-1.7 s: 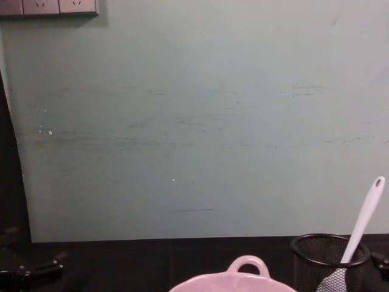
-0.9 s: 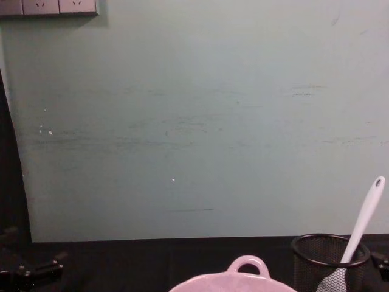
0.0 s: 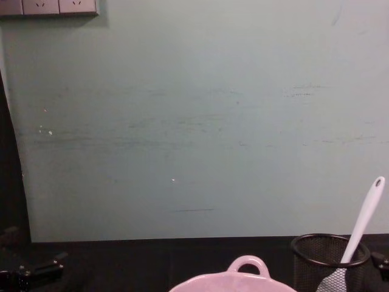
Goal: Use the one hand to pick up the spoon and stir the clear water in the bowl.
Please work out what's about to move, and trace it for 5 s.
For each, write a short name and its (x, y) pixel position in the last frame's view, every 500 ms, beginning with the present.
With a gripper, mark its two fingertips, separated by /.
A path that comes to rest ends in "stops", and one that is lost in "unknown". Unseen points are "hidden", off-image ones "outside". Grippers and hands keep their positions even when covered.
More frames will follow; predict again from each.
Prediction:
white silicone spatula: (349, 252) (349, 252) (349, 252) (349, 252) (349, 252) (349, 252) (350, 235) (351, 208) (337, 151) stops
robot's right gripper: (378, 259)/outside (383, 259)/outside outside (366, 207)/outside (350, 187)/(385, 204) (353, 187)/(373, 198) (363, 190)/(368, 193) (350, 145)/(355, 145) (327, 84)/(333, 83) stops

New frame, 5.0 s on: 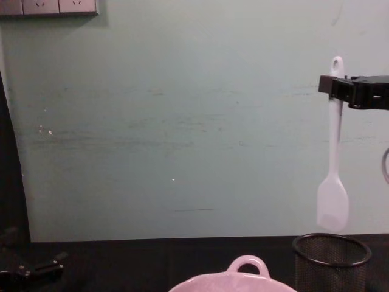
white silicone spatula: (334, 149) (286, 188) (237, 226) (207, 248) (216, 242) (239, 242) (214, 256) (194, 252) (244, 238) (233, 252) (202, 255)
robot's right gripper: (325, 83)/(331, 82) (243, 93)/(249, 92) (200, 166)/(206, 165) (191, 181)/(197, 179) (195, 176)/(201, 174) (242, 174)/(247, 172) (191, 186)/(198, 184) (169, 183)/(176, 182) (235, 168)/(241, 167) (226, 183)/(232, 181) (167, 184)/(173, 182)

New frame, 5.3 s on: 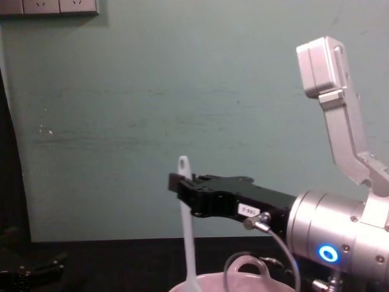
white silicone spatula: (190, 249) (250, 237) (246, 248) (201, 256) (215, 241) (254, 235) (228, 246) (192, 248) (216, 239) (241, 242) (241, 250)
robot's right gripper: (174, 180)/(180, 178) (248, 169)/(254, 168) (232, 182)/(238, 180) (172, 183)/(179, 181) (189, 175)/(195, 174) (249, 169)/(255, 168) (211, 184)/(218, 182) (165, 180)/(172, 178) (203, 170)/(209, 169) (242, 173)/(248, 172) (188, 184)/(195, 182)

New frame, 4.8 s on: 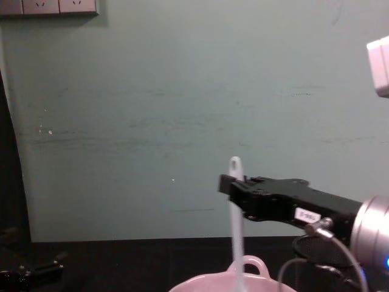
white silicone spatula: (238, 253) (245, 246) (251, 240) (233, 248) (200, 267) (232, 251) (263, 240) (222, 246) (179, 243) (209, 165) (263, 105)
robot's right gripper: (223, 181)/(229, 180) (168, 183)/(175, 181) (210, 179)/(216, 178) (251, 179)/(257, 178) (183, 193)/(190, 191) (188, 186)/(194, 184) (249, 174)/(255, 172) (211, 186)/(217, 184) (155, 170)/(162, 167) (185, 97)/(192, 95) (240, 20)/(247, 18)

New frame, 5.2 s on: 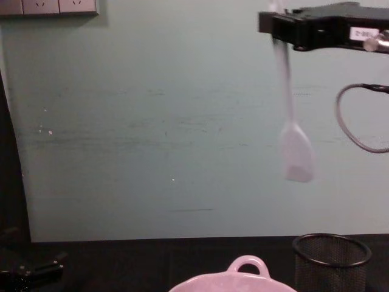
white silicone spatula: (287, 93) (319, 150) (327, 187) (322, 209) (324, 225) (327, 240) (336, 248) stops
robot's right gripper: (266, 23)/(273, 20) (306, 97)/(312, 94) (308, 120)/(314, 119) (324, 146)/(330, 147) (322, 168)/(326, 169) (328, 176)/(334, 178) (338, 192)/(359, 199) (349, 188)/outside outside outside outside

